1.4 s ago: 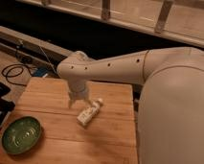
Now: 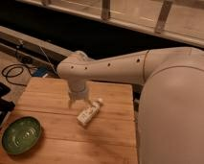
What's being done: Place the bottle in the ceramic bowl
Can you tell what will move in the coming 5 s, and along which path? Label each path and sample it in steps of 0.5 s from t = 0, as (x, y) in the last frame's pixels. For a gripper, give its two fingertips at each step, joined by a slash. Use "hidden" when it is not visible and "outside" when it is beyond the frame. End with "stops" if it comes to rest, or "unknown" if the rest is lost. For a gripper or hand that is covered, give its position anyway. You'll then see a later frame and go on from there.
robot's right gripper: (72, 107)/(92, 105) (72, 107)/(92, 105) (72, 107)/(92, 105) (76, 106)/(96, 109) (79, 104)/(98, 109) (80, 101)/(97, 107) (83, 99)/(98, 108) (85, 100)/(99, 109) (88, 104)/(101, 113) (87, 107)/(100, 116) (89, 111)/(98, 117)

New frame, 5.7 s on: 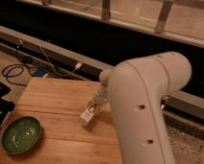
white labeled bottle: (90, 113) (88, 108) (83, 107) (79, 106) (67, 109) (43, 119) (34, 123) (36, 126) (27, 123) (26, 127) (25, 131)
robot's right gripper: (93, 112)/(94, 112) (88, 105)/(89, 106) (81, 101)/(82, 101) (81, 101)/(82, 101) (66, 105)/(67, 105) (36, 118)/(37, 118) (32, 120)/(34, 120) (36, 123)/(37, 123) (27, 120)/(29, 120) (24, 127)/(27, 127) (20, 129)/(31, 129)

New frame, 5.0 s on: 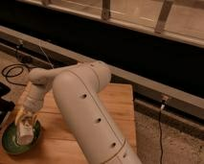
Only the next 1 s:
robot's right gripper: (20, 129)/(31, 129) (12, 127)/(38, 128) (12, 127)/(39, 127)

